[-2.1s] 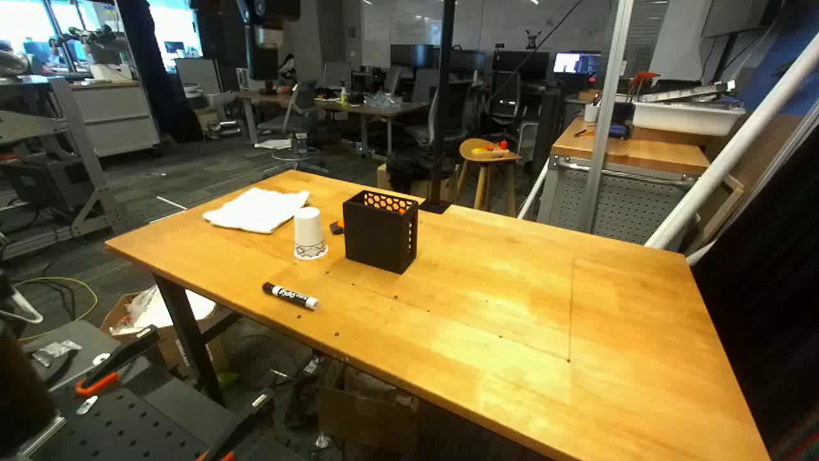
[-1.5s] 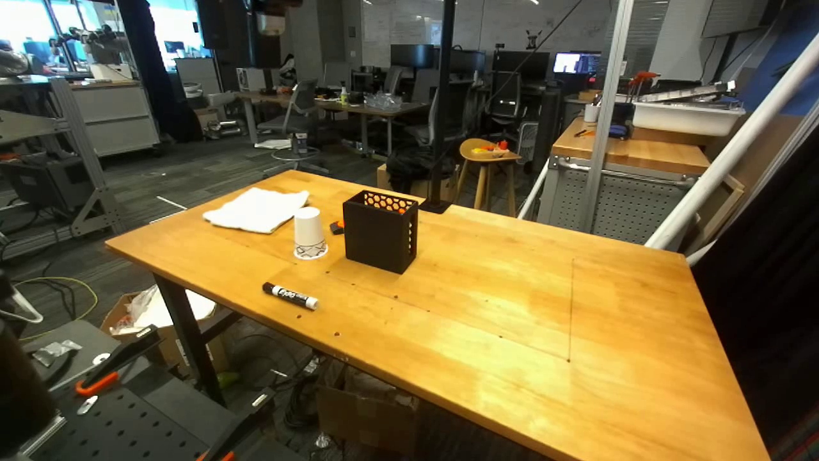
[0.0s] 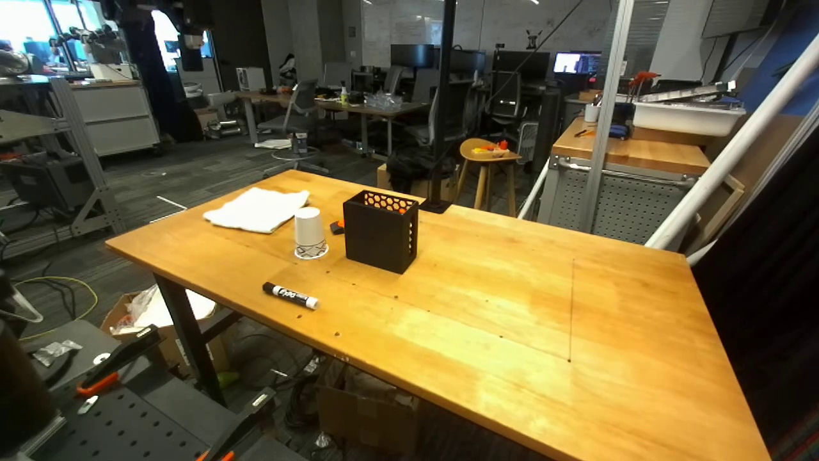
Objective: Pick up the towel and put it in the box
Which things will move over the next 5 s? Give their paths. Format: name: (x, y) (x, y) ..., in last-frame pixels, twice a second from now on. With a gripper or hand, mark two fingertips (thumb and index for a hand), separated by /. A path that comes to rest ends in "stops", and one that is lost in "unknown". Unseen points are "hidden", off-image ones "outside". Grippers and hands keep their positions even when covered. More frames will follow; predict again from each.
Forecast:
operator's hand: outside (1, 168)/(13, 170) (19, 181)/(39, 181) (38, 196)/(66, 192) (45, 222)/(72, 216) (52, 247)/(79, 240) (59, 270)/(84, 263) (59, 281)/(83, 273) (60, 290)/(83, 282) (65, 294)/(88, 288) (70, 293)/(93, 287)
gripper: (191, 70)/(142, 63) (211, 82)/(162, 77) (240, 92)/(192, 89) (249, 97)/(206, 100) (266, 128)/(228, 132) (279, 159)/(244, 163) (283, 180)/(250, 183) (294, 192)/(262, 196) (292, 203)/(261, 208) (292, 205)/(266, 210) (288, 206)/(280, 208)

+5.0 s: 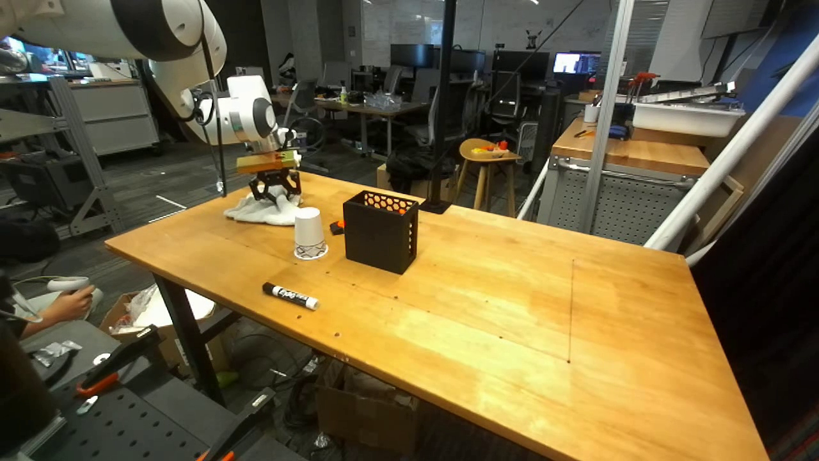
white towel: (266, 207) (273, 207) (294, 197) (293, 156) (316, 129) (362, 130) (397, 141) (393, 156) (393, 173) (392, 186) (387, 197)
operator's hand: (70, 293)/(93, 287) (62, 271)/(87, 267) (18, 219)/(47, 220) (4, 206)/(20, 208) outside (1, 227)/(20, 228) (3, 239)/(27, 238) (6, 257)/(35, 253) (15, 277)/(45, 273) outside outside
gripper: (288, 206)/(280, 208) (291, 207)/(291, 207) (299, 187)/(299, 187) (291, 143)/(291, 143) (319, 118)/(319, 118) (363, 115)/(363, 115) (400, 127)/(400, 127) (388, 146)/(388, 146) (392, 159)/(392, 159) (397, 179)/(397, 179) (397, 194)/(397, 194)

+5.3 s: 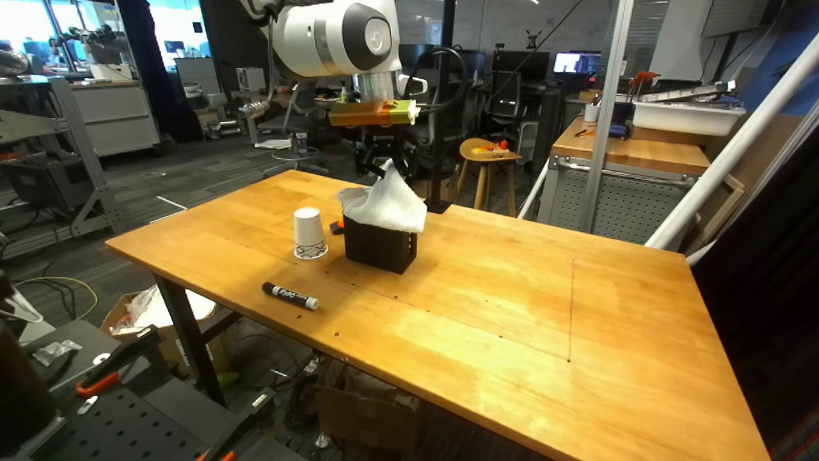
white towel: (384, 202) (372, 207) (360, 211) (349, 215) (348, 219) (346, 222) (344, 225) (347, 216) stops
black perforated box: (380, 230) (377, 231) (374, 231) (371, 232) stops
operator's hand: outside outside outside (6, 280)/(18, 295) outside outside outside outside outside outside (3, 257)/(27, 256)
gripper: (392, 192)/(391, 192) (371, 206)/(371, 206) (361, 209)/(361, 209) (355, 204)/(354, 204) (355, 211)/(354, 211) (353, 223)/(353, 222) (350, 225)/(349, 225) (378, 203)/(354, 198) (399, 169)/(353, 163) (377, 160)/(355, 158) (353, 158)/(352, 158)

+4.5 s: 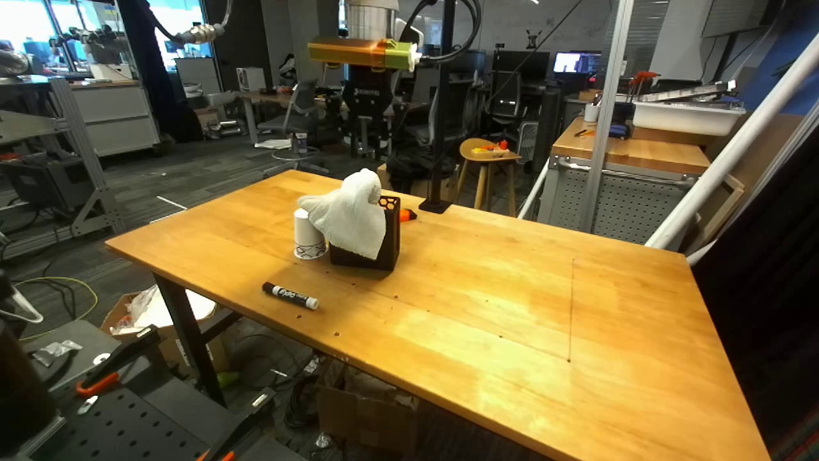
white towel: (348, 214) (348, 214) (348, 214) (347, 216) (345, 219) (339, 221) (337, 218) (333, 211) (330, 203) stops
black perforated box: (365, 232) (365, 232) (365, 232) (365, 232) (364, 232) (361, 233) (359, 233) (351, 229) (344, 224) stops
operator's hand: outside (2, 256)/(26, 255) (18, 260)/(47, 273) outside outside outside outside (24, 304)/(57, 313) (29, 296)/(59, 309) outside outside
gripper: (378, 160)/(355, 158) (353, 158)/(352, 158) (361, 165)/(360, 165) (366, 185)/(366, 185) (354, 203)/(354, 203) (350, 217)/(350, 217) (350, 224)/(350, 224) (341, 220)/(341, 219) (338, 212)/(338, 212) (355, 192)/(355, 192) (364, 168)/(363, 168)

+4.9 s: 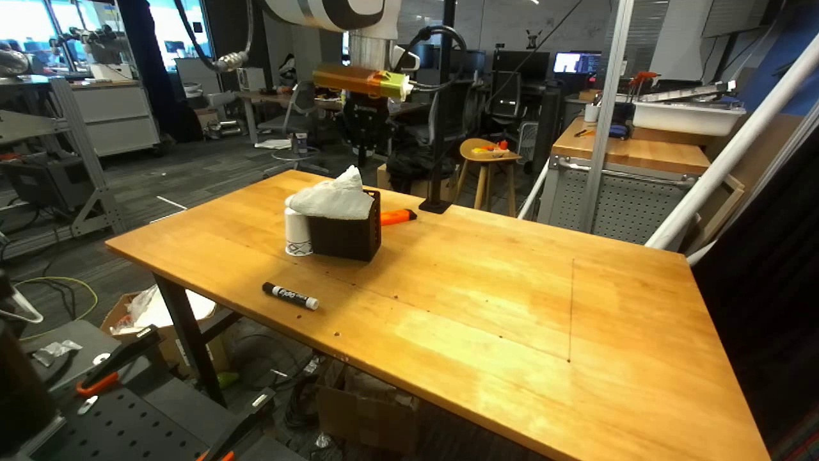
operator's hand: outside outside outside outside outside outside outside outside (10, 266)/(37, 269) (23, 271)/(52, 283) (18, 309)/(50, 316)
gripper: (363, 167)/(363, 167) (359, 190)/(358, 190) (350, 209)/(350, 209) (341, 224)/(341, 224) (337, 227)/(336, 226) (332, 230)/(331, 230) (343, 212)/(342, 212) (345, 195)/(345, 195) (341, 179)/(341, 178) (340, 179)/(339, 179) (346, 195)/(345, 195)

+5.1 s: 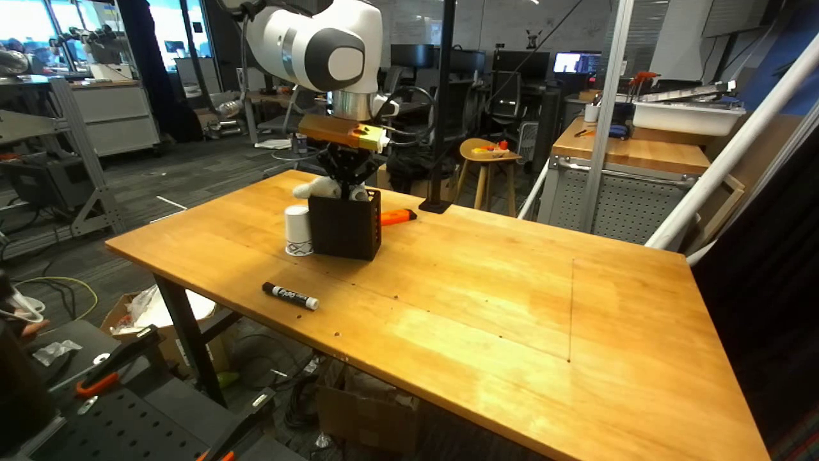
operator's hand: (17, 315)/(49, 321) outside outside outside outside outside outside outside outside outside (1, 274)/(12, 279)
gripper: (347, 199)/(346, 199) (344, 233)/(343, 233) (338, 238)/(337, 238) (342, 189)/(341, 189) (334, 171)/(333, 171) (313, 187)/(313, 187) (300, 195)/(299, 195) (293, 199)/(293, 199) (286, 201)/(285, 201) (288, 204)/(287, 204) (298, 200)/(297, 200)

